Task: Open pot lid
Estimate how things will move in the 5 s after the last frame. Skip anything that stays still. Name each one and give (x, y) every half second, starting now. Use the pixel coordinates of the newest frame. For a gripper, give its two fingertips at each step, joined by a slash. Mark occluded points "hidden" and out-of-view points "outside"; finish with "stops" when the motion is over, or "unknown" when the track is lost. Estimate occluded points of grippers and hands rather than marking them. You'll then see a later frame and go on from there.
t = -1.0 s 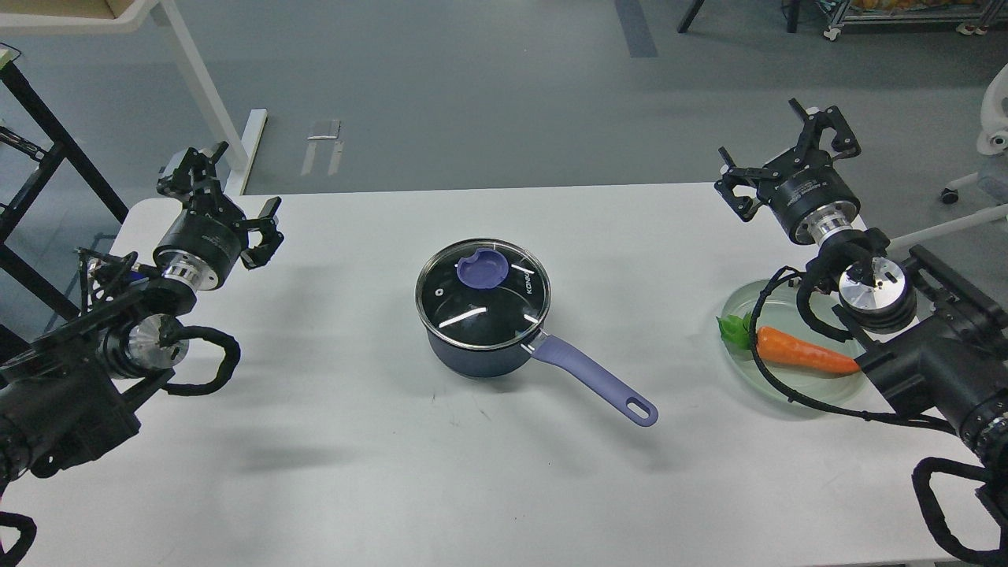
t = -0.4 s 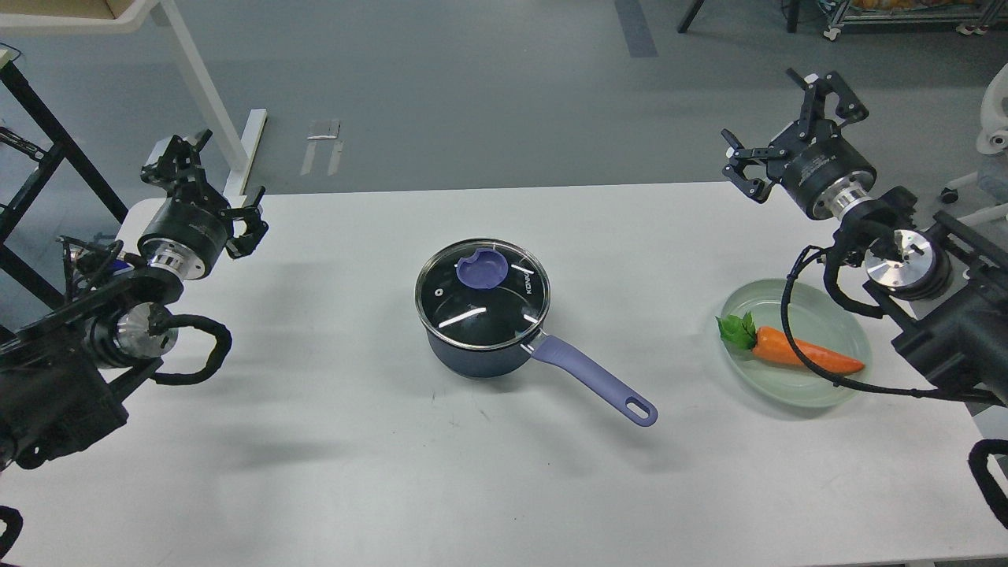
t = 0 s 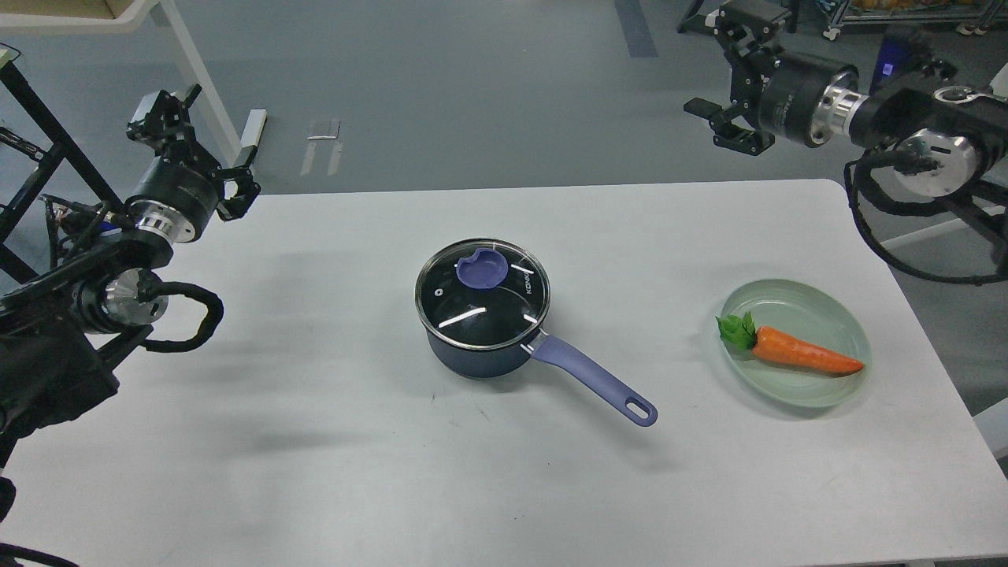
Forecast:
robot's left gripper: (190, 92)/(243, 147) (192, 85)/(244, 142) (174, 80)/(228, 137) (179, 80)/(232, 138) (183, 75)/(235, 133) (345, 26)/(347, 85) (530, 216)/(489, 185) (519, 259)/(480, 220) (523, 276)/(486, 234) (518, 283)/(484, 246) (508, 270)/(489, 250)
robot's right gripper: (694, 25)/(689, 102) (568, 196)/(624, 213) (590, 372)/(634, 350) (596, 405)/(623, 386) (607, 401)/(619, 393) stops

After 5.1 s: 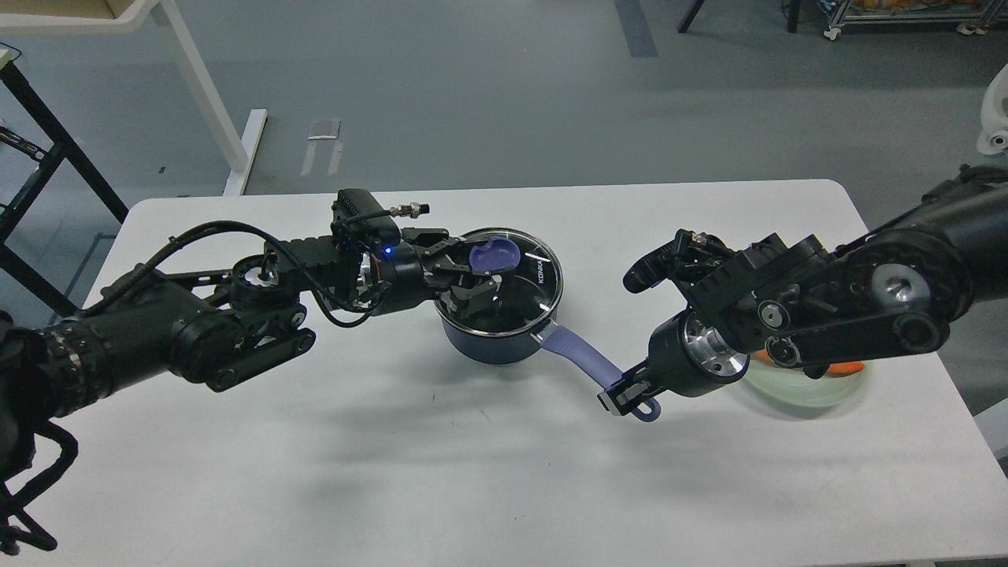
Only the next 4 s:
glass lid with purple knob: (496, 280) (413, 221) (261, 318) (254, 340) stops
robot's left gripper: (508, 269)/(490, 251) (417, 202)/(397, 187) (267, 299)/(244, 288) (264, 336)/(225, 319) (247, 307)/(197, 297) (184, 188)/(143, 213) (138, 101)/(148, 162) (160, 91)/(198, 151) (219, 80)/(266, 135)
robot's right gripper: (608, 399)/(619, 392) (610, 397)/(621, 389) (610, 396)/(621, 389) (610, 396)/(620, 389) (605, 400)/(624, 388) (594, 392)/(641, 364) (587, 233)/(637, 255) (718, 53)/(720, 118) (767, 56)/(710, 114)

